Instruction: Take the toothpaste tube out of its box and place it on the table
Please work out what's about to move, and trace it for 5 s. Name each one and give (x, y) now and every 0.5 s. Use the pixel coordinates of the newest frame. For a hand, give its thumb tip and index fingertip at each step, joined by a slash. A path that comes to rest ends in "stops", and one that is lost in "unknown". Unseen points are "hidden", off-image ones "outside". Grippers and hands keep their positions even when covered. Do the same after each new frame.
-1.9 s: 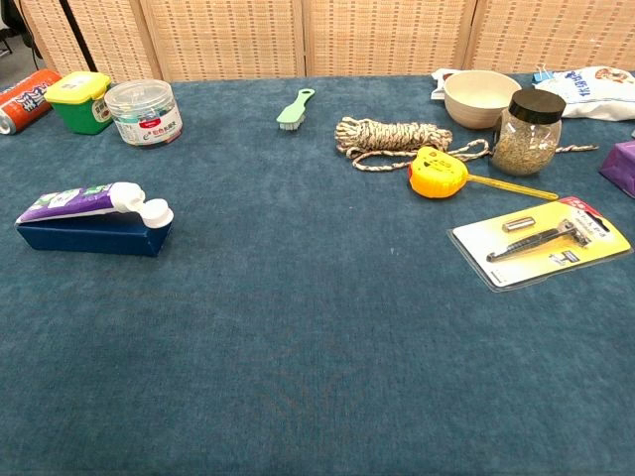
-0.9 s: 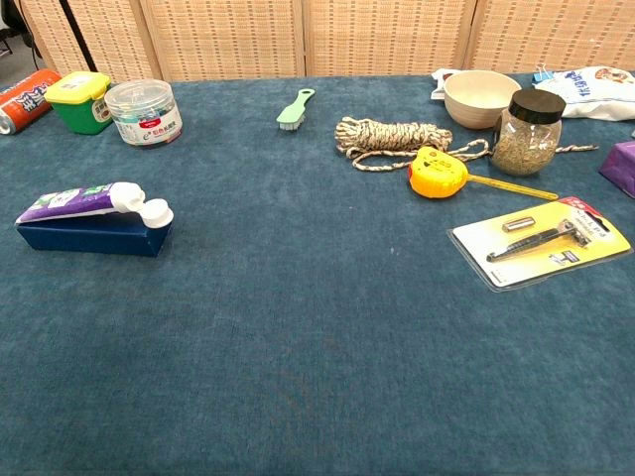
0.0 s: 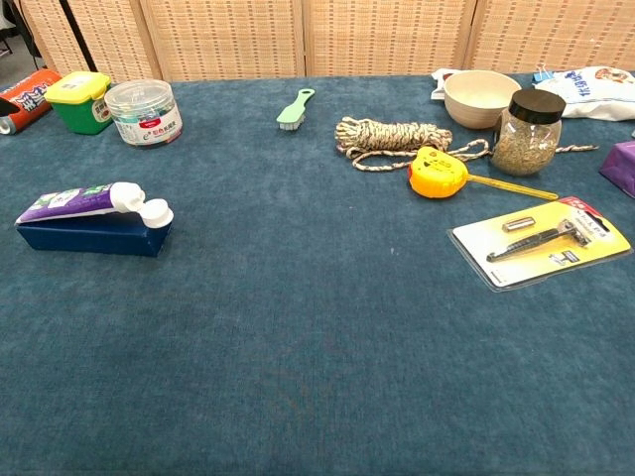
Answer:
purple toothpaste tube: (93, 203) (93, 203) (93, 203) (99, 197) (116, 176) (116, 176) (116, 176) (116, 176) (116, 176) (117, 178) (117, 183)
left robot hand: (0, 198)/(18, 110) (46, 210)/(82, 126) (73, 218)/(106, 138) (88, 206)/(118, 131) (77, 150)/(95, 70) (73, 170)/(96, 128) (100, 171)/(122, 137) (119, 174)/(135, 146) (124, 185)/(147, 157) (133, 188)/(152, 159) (136, 194)/(151, 167)

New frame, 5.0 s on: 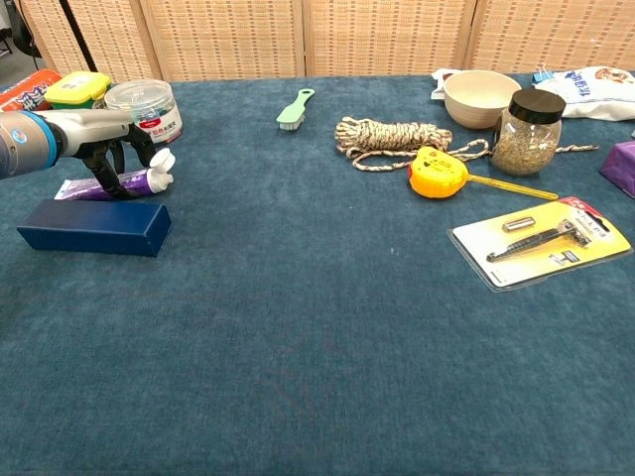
purple toothpaste tube: (117, 183) (117, 183) (117, 184) (116, 184) (116, 185) (115, 186) (115, 188) (111, 172) (102, 139) (98, 111) (106, 100)
left robot hand: (136, 194)/(151, 167) (137, 194)/(156, 159) (135, 194)/(159, 155) (137, 197)/(156, 159) (137, 194)/(154, 162) (133, 197)/(150, 168) (133, 198)/(147, 173) (134, 174)/(145, 152) (130, 137)/(139, 114) (126, 109)/(137, 84) (138, 100)/(153, 72)

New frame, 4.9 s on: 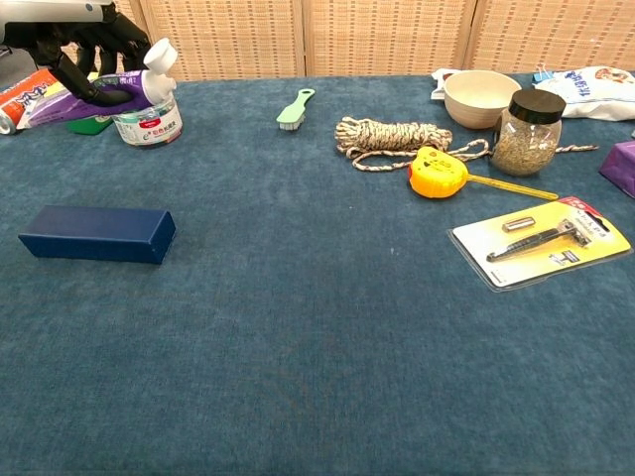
purple toothpaste tube: (99, 99) (131, 104) (177, 106) (219, 107) (251, 108) (278, 114) (302, 120) (315, 122) (320, 123) (319, 120) (311, 113)
left robot hand: (132, 97)/(145, 69) (164, 110)/(186, 81) (209, 115)/(233, 86) (250, 117)/(277, 90) (282, 120)/(309, 95) (308, 126)/(334, 103) (333, 133)/(357, 110) (345, 133)/(368, 110) (350, 134)/(371, 112) (348, 131)/(370, 109) (339, 124)/(361, 101)
right robot hand: outside outside (633, 151)/(593, 65) (613, 162)/(561, 80) (576, 171)/(517, 81) (540, 171)/(480, 72) (506, 170)/(446, 71) (479, 176)/(419, 80) (464, 182)/(405, 91) (471, 194)/(412, 107) (479, 201)/(420, 114)

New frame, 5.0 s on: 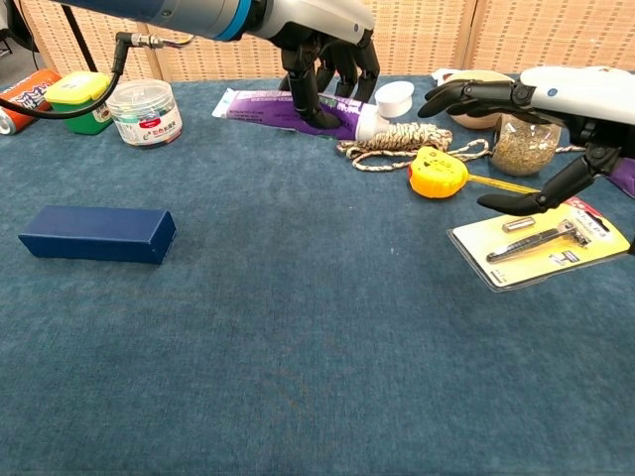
purple toothpaste tube: (311, 113) (304, 117) (301, 122) (307, 125) (317, 121) (316, 115) (314, 109) (311, 106) (299, 97) (288, 79) (294, 72)
left robot hand: (339, 124)/(361, 101) (334, 130)/(356, 109) (333, 135)/(354, 115) (338, 137)/(360, 117) (347, 134)/(368, 112) (345, 128)/(367, 105) (347, 121)/(369, 98) (344, 116)/(365, 94) (331, 106)/(352, 83) (319, 86)/(341, 61) (325, 78)/(346, 52)
right robot hand: (479, 201)/(420, 114) (483, 194)/(424, 107) (479, 188)/(420, 100) (467, 185)/(407, 95) (466, 192)/(406, 104) (469, 198)/(409, 112) (462, 203)/(403, 122) (470, 193)/(413, 99) (492, 172)/(444, 72) (522, 119)/(494, 42) (582, 65)/(540, 18)

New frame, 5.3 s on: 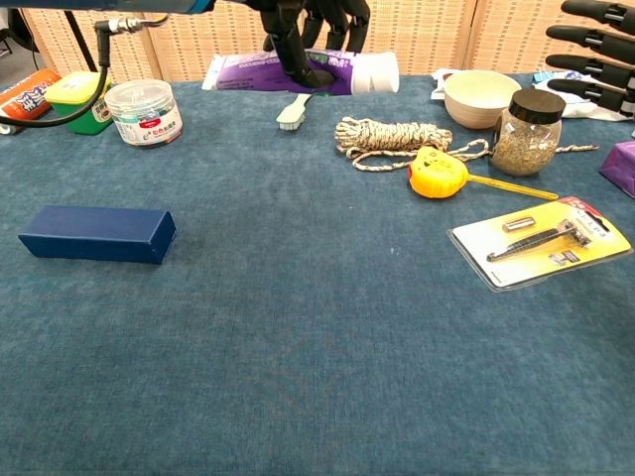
purple toothpaste tube: (302, 73) (328, 72) (346, 82) (382, 87) (419, 86) (444, 93) (453, 100) (452, 100) (455, 93) stops
left robot hand: (333, 78)/(354, 53) (358, 78)/(378, 52) (377, 89)/(396, 61) (414, 93)/(431, 64) (451, 92)/(468, 63) (474, 99)/(490, 70) (483, 106)/(498, 77) (482, 108)/(498, 78) (484, 102)/(501, 70) (480, 107)/(504, 73) (480, 110)/(505, 75)
right robot hand: (630, 40)/(563, 7) (633, 15)/(575, 0) (630, 0)/(551, 0) (624, 0)/(540, 0) (618, 0)/(536, 0) (606, 0)/(528, 0) (587, 0)/(516, 0) (581, 0)/(512, 0) stops

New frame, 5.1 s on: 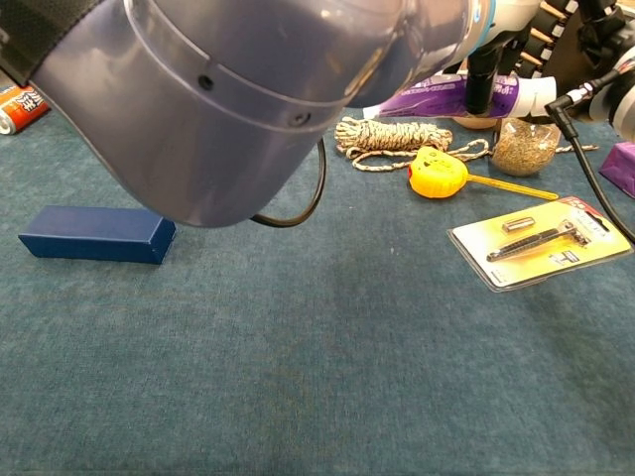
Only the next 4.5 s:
purple toothpaste tube: (459, 97) (459, 93) (463, 97) (463, 96) (408, 111) (339, 130) (309, 160) (299, 204) (297, 220) (297, 218)
left robot hand: (480, 110)/(505, 75) (482, 105)/(506, 70) (485, 109)/(509, 75) (484, 107)/(508, 73) (432, 120)/(453, 89) (369, 138)/(386, 109) (338, 168)/(353, 141) (302, 171)/(333, 136) (217, 148)/(256, 106) (90, 90)/(99, 36)
right robot hand: (578, 0)/(511, 0) (580, 0)/(511, 0) (581, 0)/(512, 0) (593, 0)/(520, 0) (613, 0)/(538, 0) (633, 0)/(558, 0) (633, 0)/(571, 0) (633, 0)/(581, 0) (599, 44)/(590, 6) outside

